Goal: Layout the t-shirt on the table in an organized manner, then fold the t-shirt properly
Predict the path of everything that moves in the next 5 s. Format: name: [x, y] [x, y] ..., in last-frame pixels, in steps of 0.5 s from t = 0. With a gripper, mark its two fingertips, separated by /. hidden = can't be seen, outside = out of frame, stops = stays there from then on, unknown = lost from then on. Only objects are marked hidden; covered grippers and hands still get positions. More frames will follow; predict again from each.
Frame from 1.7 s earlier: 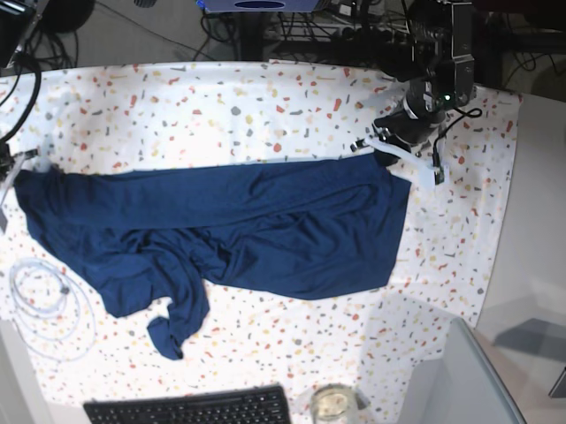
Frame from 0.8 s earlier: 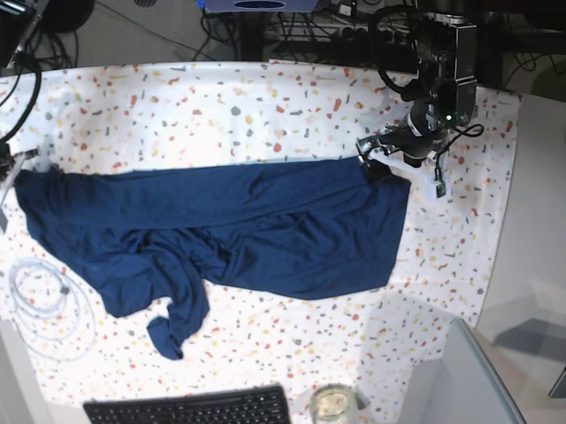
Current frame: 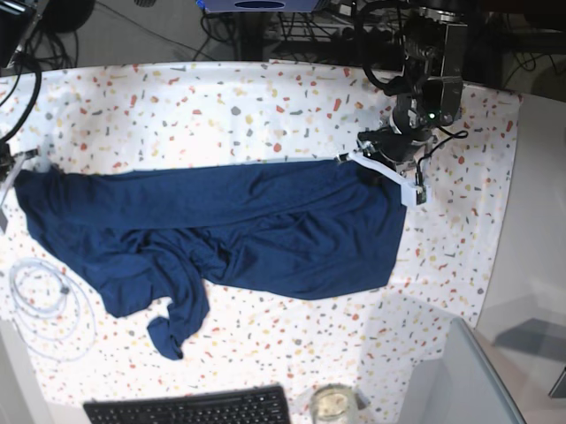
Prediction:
dark blue t-shirt: [223, 232] [223, 232] [223, 232] [223, 232] [223, 232] [223, 232] [223, 232] [223, 232] [218, 235] [212, 239] [232, 298]
robot's left gripper: [363, 181]/[361, 182] [363, 186]/[362, 186] [364, 179]/[358, 180] [364, 174]/[358, 175] [376, 176]/[353, 181] [377, 186]/[354, 191] [380, 198]/[357, 203] [369, 201]/[368, 202] [377, 225]/[377, 225] [394, 291]/[393, 292] [441, 398]/[441, 398]
robot's right gripper: [16, 185]/[16, 185] [16, 185]/[16, 185] [16, 185]/[16, 185] [16, 185]/[16, 185] [16, 185]/[16, 185] [16, 185]/[16, 185] [16, 185]/[16, 185] [16, 185]/[16, 185] [15, 186]/[14, 186] outside outside

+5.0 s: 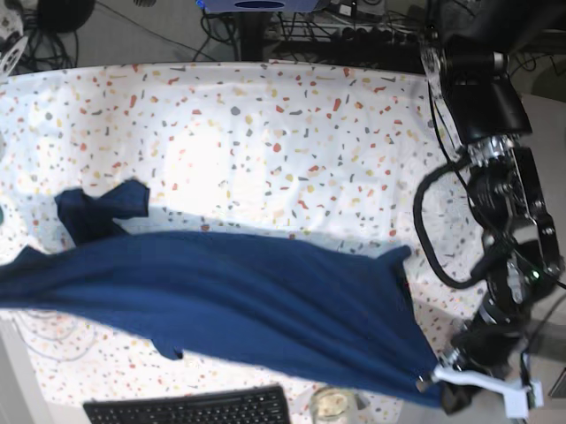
dark blue t-shirt: [232, 298] [206, 345] [191, 377] [189, 371] [208, 332] [238, 283] [244, 273] [245, 273] [251, 270] stops
robot's left gripper: [441, 398]/[441, 398] outside outside outside [509, 388]/[509, 389] [441, 191]/[441, 191] [451, 188]/[450, 188] [451, 187]/[450, 188] [473, 192]/[473, 192] stops
robot's right gripper: outside outside outside outside outside [56, 195]/[56, 195] [116, 252]/[78, 260] [124, 257]/[113, 260] [66, 246]/[66, 246] [136, 253]/[99, 259] [117, 245]/[115, 246]

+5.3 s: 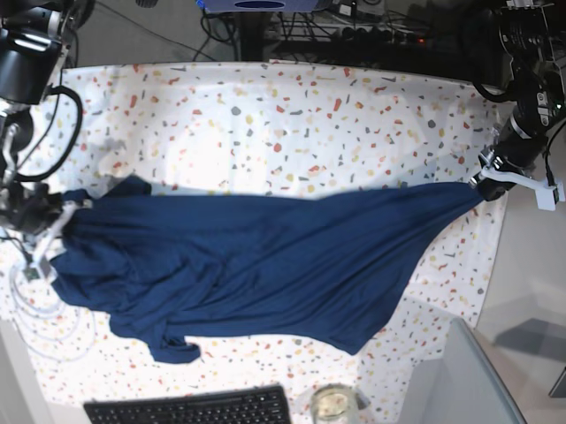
dark blue t-shirt: [252, 261] [243, 229] [240, 216] [239, 212] [239, 210] [239, 210] [239, 210] [239, 210] [239, 210] [240, 213] [242, 215]
robot's left gripper: [483, 197]/[483, 197] [486, 176]/[486, 176] [476, 134]/[475, 135] [471, 133]/[470, 134] [472, 137]/[472, 137] [472, 139]/[472, 139] [473, 138]/[472, 139] [472, 138]/[472, 138] [473, 138]/[472, 138] [473, 139]/[472, 139] [477, 156]/[476, 156]
robot's right gripper: [67, 235]/[65, 235] [43, 178]/[41, 178] [49, 145]/[47, 145] [50, 142]/[30, 144] [86, 166]/[57, 174] [96, 162]/[68, 168] [102, 163]/[83, 167] [86, 170]/[85, 170] [81, 190]/[80, 190] [90, 215]/[89, 215] [103, 234]/[102, 234]

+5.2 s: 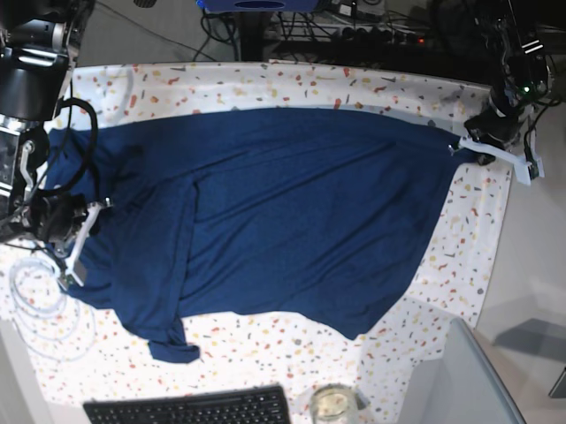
dark blue t-shirt: [242, 216] [242, 216] [242, 216] [242, 216] [237, 214] [238, 205] [239, 196] [238, 191] [238, 188] [235, 196] [234, 200]
robot's left gripper: [478, 161]/[477, 161] [478, 162]/[477, 162] [477, 162]/[477, 162] [477, 162]/[477, 162] [478, 158]/[478, 159] [480, 153]/[479, 153] [477, 120]/[476, 120] [476, 98]/[475, 98] [476, 106]/[476, 106] [462, 143]/[462, 143] [461, 154]/[460, 154]
robot's right gripper: [96, 232]/[95, 232] [83, 206]/[77, 208] [105, 214]/[81, 218] [104, 208]/[103, 208] [67, 135]/[66, 135] [83, 85]/[82, 85] [50, 93]/[50, 94] [50, 84]/[49, 84] [46, 93]/[45, 93] [56, 131]/[55, 131] [57, 154]/[56, 154]

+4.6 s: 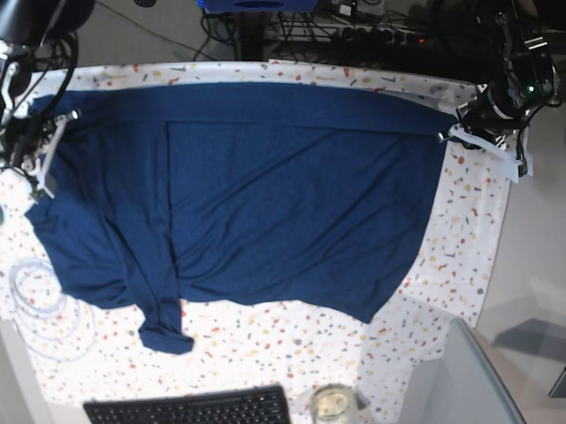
dark blue t-shirt: [234, 197] [234, 201] [233, 205] [233, 208] stops
robot's left gripper: [462, 144]/[462, 144] [462, 160]/[461, 160] [459, 173]/[459, 173] [458, 180]/[457, 180] [459, 193]/[458, 194] [456, 191]/[456, 191] [457, 200]/[457, 200] [454, 194]/[453, 194] [489, 214]/[453, 239] [487, 150]/[458, 174] [452, 139]/[421, 158]
robot's right gripper: [58, 138]/[58, 139] [57, 154]/[56, 154] [66, 172]/[65, 172] [65, 190]/[65, 190] [69, 189]/[68, 189] [66, 195]/[66, 196] [66, 196]/[65, 196] [67, 195]/[66, 196] [33, 214]/[7, 213] [40, 144]/[7, 126] [61, 124]/[35, 103]

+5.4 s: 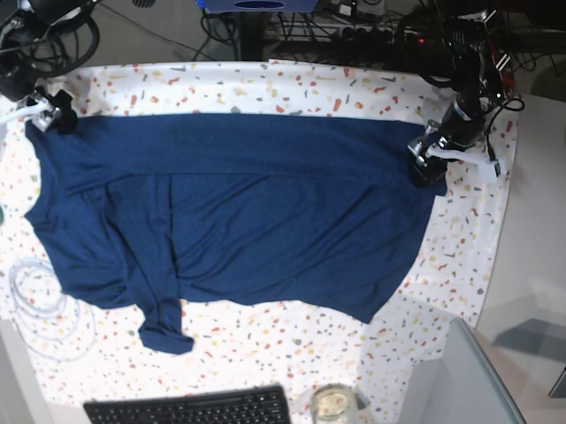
dark blue t-shirt: [233, 212] [232, 212] [231, 204] [231, 193] stops
robot's left gripper: [443, 161]/[414, 182] [426, 166]/[426, 167] [436, 149]/[435, 150] [444, 140]/[443, 140] [440, 131]/[439, 131] [456, 125]/[431, 138] [526, 141]/[495, 163] [502, 129]/[502, 129] stops
robot's right gripper: [64, 133]/[41, 110] [55, 146]/[41, 125] [53, 126]/[52, 125] [38, 119]/[37, 118] [39, 113]/[38, 112] [43, 123]/[24, 106] [32, 223]/[3, 218] [160, 305]/[132, 308] [167, 294]/[138, 295] [160, 291]/[134, 291] [147, 291]/[146, 291]

